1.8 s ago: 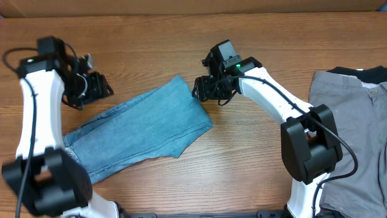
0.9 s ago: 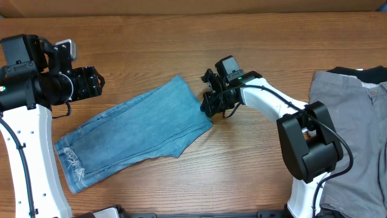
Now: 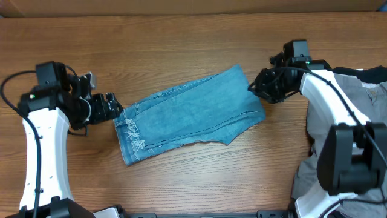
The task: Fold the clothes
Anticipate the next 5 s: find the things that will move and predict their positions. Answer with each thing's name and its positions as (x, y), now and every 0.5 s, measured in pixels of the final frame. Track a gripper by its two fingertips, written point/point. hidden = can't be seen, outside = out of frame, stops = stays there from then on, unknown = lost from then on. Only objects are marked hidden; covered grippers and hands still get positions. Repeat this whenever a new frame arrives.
blue denim shorts: (191, 114) (191, 114) (191, 114) (191, 114) (190, 115) (179, 115) (147, 107) (158, 100) (161, 99) (170, 93) (180, 96)
robot's left gripper: (97, 118)/(122, 110) (105, 131)/(130, 121) (114, 141)/(134, 131) (122, 137)/(136, 132) (134, 131)/(137, 129) (123, 138)/(124, 138) (86, 102)/(87, 101) (120, 86)/(124, 86) (122, 86)/(125, 85) (138, 73)/(142, 72) (179, 77)/(189, 75)
robot's right gripper: (245, 89)/(250, 92) (208, 116)/(208, 116) (208, 121)/(208, 121) (208, 120)/(208, 120) (208, 120)/(208, 120) (206, 124)/(206, 124) (198, 100)/(198, 100) (217, 82)/(221, 83) (216, 96)/(216, 96) (215, 103)/(215, 103) (215, 104)/(215, 104)

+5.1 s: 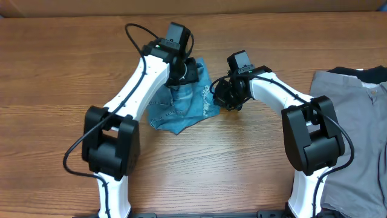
robot's left gripper: (182, 79)/(195, 76) (162, 69)/(177, 62) (152, 65)/(161, 62) (146, 89)/(156, 87) (146, 103)/(159, 100) (146, 103)/(159, 100) (146, 103)/(160, 99) stops
robot's right gripper: (215, 104)/(215, 104) (211, 105)/(216, 108) (214, 98)/(222, 101) (206, 87)/(216, 89) (197, 110)/(206, 108) (200, 95)/(215, 94) (205, 112)/(205, 112) (203, 115)/(218, 113) (196, 106)/(209, 102) (198, 116)/(198, 116) (217, 109)/(221, 109)

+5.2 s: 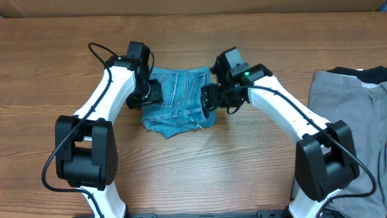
blue denim shorts: (178, 101) (176, 102) (176, 102) (178, 103) (182, 103) (185, 104) (187, 104) stops
robot's left gripper: (143, 104)/(160, 100) (142, 105)/(160, 101) (142, 105)/(160, 101) (142, 104)/(160, 100) (142, 104)/(160, 100) (150, 102)/(165, 99) (156, 98)/(169, 97) (156, 100)/(169, 100) (167, 120)/(172, 120) (167, 121)/(177, 121) (166, 120)/(178, 119)
robot's right gripper: (200, 103)/(218, 102) (188, 115)/(200, 113) (201, 107)/(214, 106) (187, 121)/(191, 119) (213, 121)/(216, 122) (216, 107)/(222, 108) (207, 109)/(208, 110) (206, 119)/(206, 119) (199, 97)/(200, 97) (202, 91)/(203, 91) (219, 88)/(219, 88)

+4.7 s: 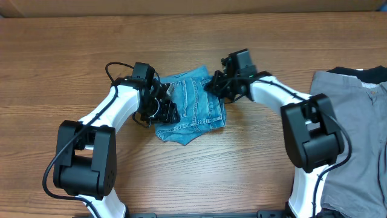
blue denim shorts: (189, 106) (188, 105) (187, 106) (189, 108) (189, 110) (191, 110) (193, 110) (183, 103) (119, 70) (94, 70) (81, 75)
robot's left gripper: (166, 121)/(179, 121) (161, 111)/(174, 110) (158, 98)/(168, 98) (157, 102)/(169, 101) (127, 92)/(148, 85) (146, 119)/(165, 110) (165, 118)/(181, 111) (174, 119)/(177, 117) (107, 69)/(109, 67) (60, 103)/(72, 80) (43, 97)/(63, 77)
robot's right gripper: (206, 89)/(206, 89) (209, 90)/(209, 90) (201, 122)/(201, 122) (215, 127)/(215, 127) (214, 108)/(215, 108) (208, 116)/(209, 116) (208, 119)/(209, 120) (211, 124)/(211, 124) (209, 93)/(210, 93) (211, 99)/(212, 99) (211, 97)/(211, 97)

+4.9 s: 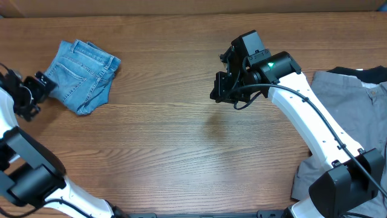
blue denim shorts: (82, 76) (77, 73) (71, 70) (66, 68) (62, 69) stops
robot's left gripper: (40, 105)/(58, 83) (93, 78)/(93, 78) (89, 72)/(96, 68) (68, 70)/(80, 57) (48, 49)/(75, 39) (95, 76)/(133, 84) (63, 112)/(113, 119) (61, 115)/(111, 120) stops
robot's right gripper: (211, 97)/(211, 97) (210, 96)/(211, 96) (211, 94)/(211, 94) (212, 97)/(213, 97) (208, 84)/(217, 85) (237, 48)/(272, 48) (244, 61)/(279, 61) (238, 63)/(273, 64) (236, 77)/(270, 78) (237, 71)/(273, 68) (270, 70)/(312, 59)

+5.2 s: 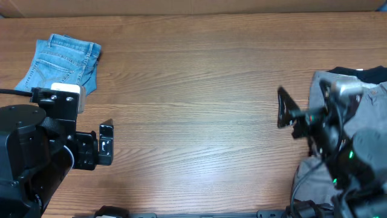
robot's left gripper: (61, 115)/(111, 121) (61, 115)/(111, 121) (61, 115)/(111, 121) (61, 115)/(111, 121) (61, 115)/(111, 121) (61, 115)/(111, 120) (67, 81)/(114, 83) (83, 119)/(123, 119) (92, 131)/(127, 128) (101, 128)/(133, 127) (101, 128)/(134, 127)
robot's right gripper: (279, 91)/(318, 84) (278, 124)/(313, 118) (264, 126)/(295, 120) stops

